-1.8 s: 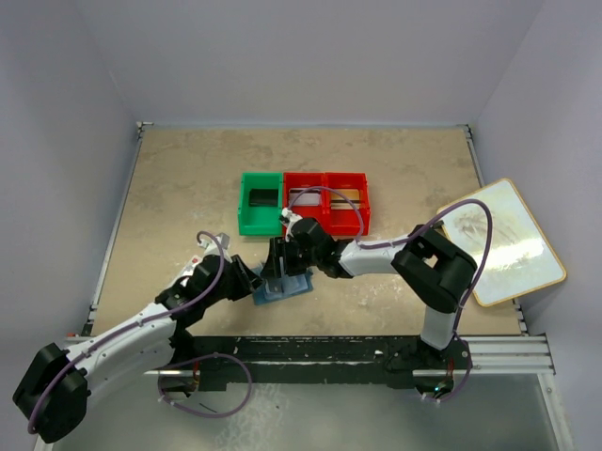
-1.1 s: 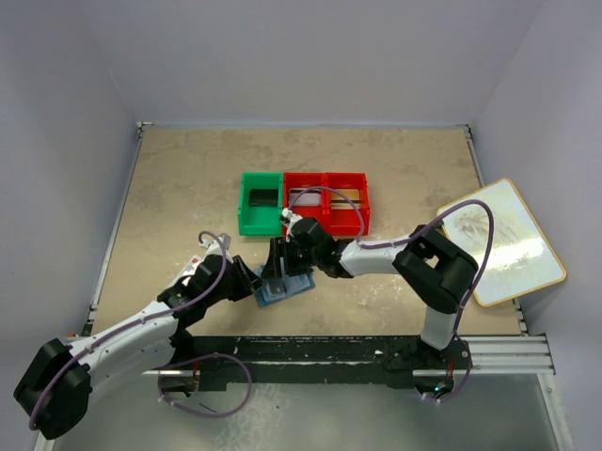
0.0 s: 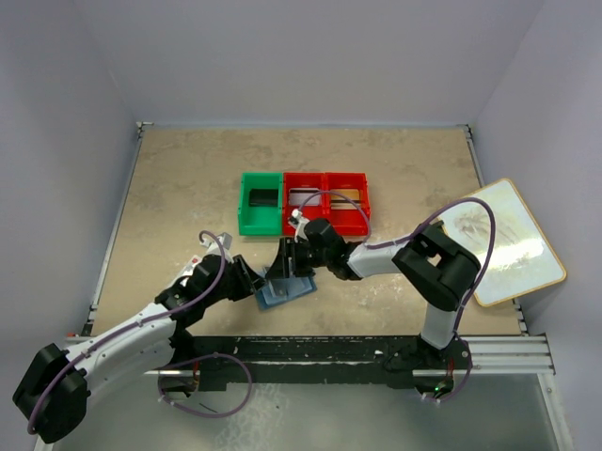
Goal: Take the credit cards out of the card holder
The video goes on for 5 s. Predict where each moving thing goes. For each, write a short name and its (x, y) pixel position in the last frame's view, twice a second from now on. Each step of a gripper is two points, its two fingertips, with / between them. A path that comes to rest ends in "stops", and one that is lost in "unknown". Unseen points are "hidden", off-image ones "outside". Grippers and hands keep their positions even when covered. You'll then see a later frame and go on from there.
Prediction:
robot's left gripper: (259, 285)/(266, 282) (261, 286)/(268, 284) (261, 288)/(269, 285) (257, 272)/(265, 270) (265, 276)/(267, 276) (265, 279)/(266, 279) (276, 283)/(277, 283) (286, 281)/(287, 280) (289, 280)/(291, 279) (272, 277)/(275, 276) (267, 284)/(270, 283)
robot's right gripper: (267, 276)/(278, 276) (268, 277)/(279, 276) (268, 277)/(279, 276) (268, 274)/(279, 275) (268, 274)/(279, 274) (268, 274)/(278, 274) (270, 274)/(282, 275) (271, 266)/(288, 266) (294, 257)/(306, 258) (293, 269)/(305, 268) (291, 272)/(303, 271)

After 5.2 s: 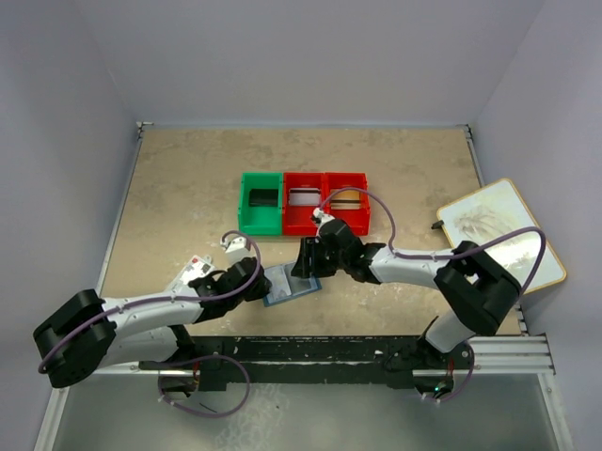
silver credit card: (278, 284) (278, 284) (279, 284) (280, 283) (283, 282) (287, 281) (290, 281) (291, 280) (295, 275) (301, 258) (307, 242)
robot's left gripper: (267, 284)/(270, 283) (267, 284)/(270, 283) (268, 284)/(270, 283) (268, 284)/(270, 283) (269, 285)/(272, 284) (270, 285)/(272, 284) (280, 276)/(285, 275) (279, 287)/(281, 286) (278, 286)/(280, 286) (274, 286)/(276, 285) (267, 275)/(275, 274)
robot's right gripper: (292, 273)/(305, 272) (284, 276)/(291, 275) (284, 286)/(290, 285) (285, 288)/(286, 288) (288, 289)/(288, 289) (296, 291)/(296, 291) (296, 289)/(297, 289) (292, 284)/(295, 284) (290, 279)/(290, 279) (295, 267)/(295, 267) (311, 243)/(311, 243)

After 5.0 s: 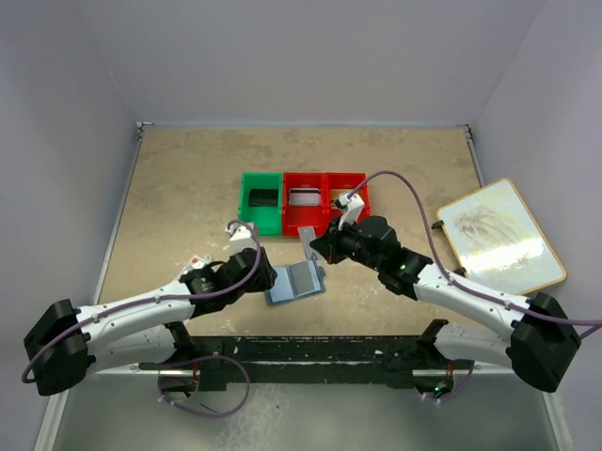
silver credit card: (308, 241) (311, 213) hidden hidden hidden hidden hidden hidden hidden (304, 196) (304, 196)
robot's left gripper: (267, 274)/(275, 274) (225, 240)/(252, 236) (193, 234)/(224, 228) (189, 234)/(221, 228) (189, 234)/(220, 228) (189, 234)/(220, 228) (189, 235)/(221, 228) (191, 235)/(223, 229) (193, 236)/(225, 230) (227, 256)/(255, 252) (253, 279)/(275, 276)
robot's right gripper: (311, 242)/(311, 242) (327, 212)/(327, 212) (308, 199)/(308, 199) (299, 190)/(299, 190) (305, 190)/(305, 190) (301, 189)/(301, 189) (303, 192)/(303, 191) (305, 202)/(306, 194) (301, 188)/(305, 175) (306, 241)/(317, 237) (296, 280)/(305, 278)

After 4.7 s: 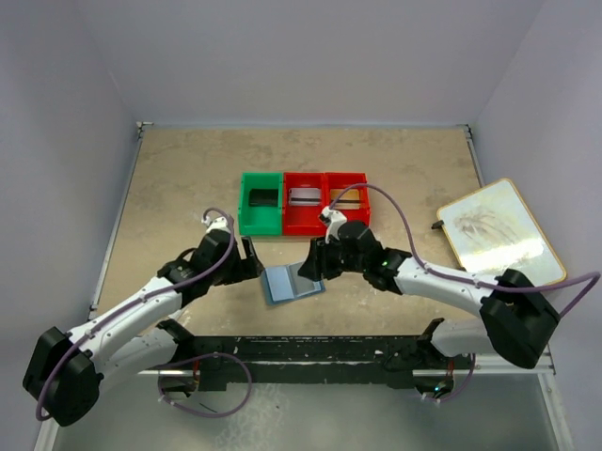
black credit card: (302, 277) (302, 277) (300, 277) (300, 275) (292, 279) (283, 283) (284, 282) (285, 281) (285, 281) stops
robot's left gripper: (238, 274)/(263, 268) (256, 283)/(274, 280) (261, 285)/(268, 284) (265, 284)/(269, 284) (264, 283)/(268, 283) (257, 280)/(265, 279) (272, 279)/(280, 278) (271, 285)/(277, 284) stops
robot's right gripper: (299, 272)/(309, 269) (303, 284)/(312, 282) (304, 284)/(313, 283) (298, 280)/(304, 279) (274, 282)/(283, 280) (276, 279)/(285, 276) (287, 283)/(295, 282) (291, 283)/(298, 283) (289, 285)/(291, 285) (296, 285)/(296, 285) (299, 285)/(299, 285)

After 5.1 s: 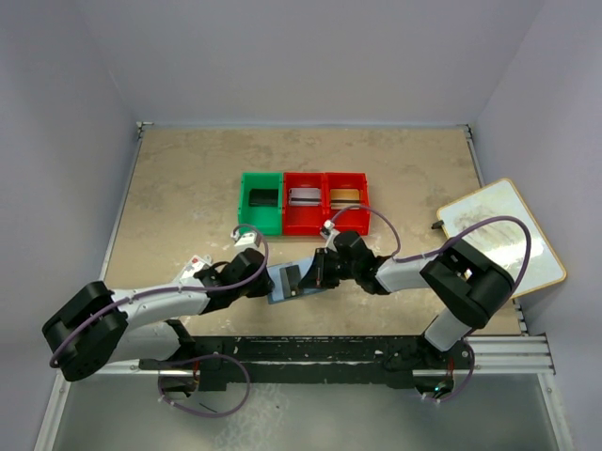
robot's left gripper: (270, 284)/(273, 284) (270, 280)/(277, 280) (269, 280)/(280, 280) (263, 277)/(278, 276) (279, 269)/(293, 268) (273, 284)/(282, 284) (274, 284)/(281, 284) (271, 284)/(277, 283) (281, 275)/(289, 274) (279, 283)/(283, 283) (279, 284)/(283, 283)

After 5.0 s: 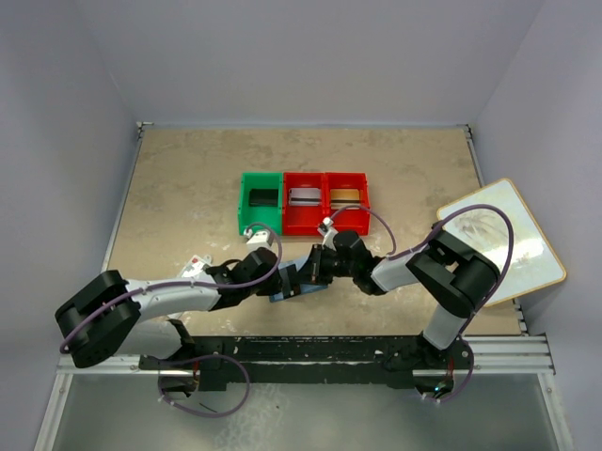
black credit card: (290, 280) (290, 279) (296, 274) (301, 269) (299, 266) (295, 251) (293, 238) hidden hidden hidden hidden
robot's left gripper: (279, 284)/(283, 283) (279, 284)/(283, 284) (276, 284)/(280, 284) (269, 280)/(277, 279) (232, 246)/(262, 242) (171, 228)/(204, 217) (159, 231)/(193, 218) (146, 230)/(180, 214) stops
robot's right gripper: (292, 279)/(292, 279) (290, 277)/(290, 277) (298, 272)/(298, 272) (302, 266)/(302, 266) (297, 268)/(297, 268) (302, 262)/(302, 262) (287, 225)/(287, 225) (259, 202)/(259, 202) (268, 193)/(268, 193) stops

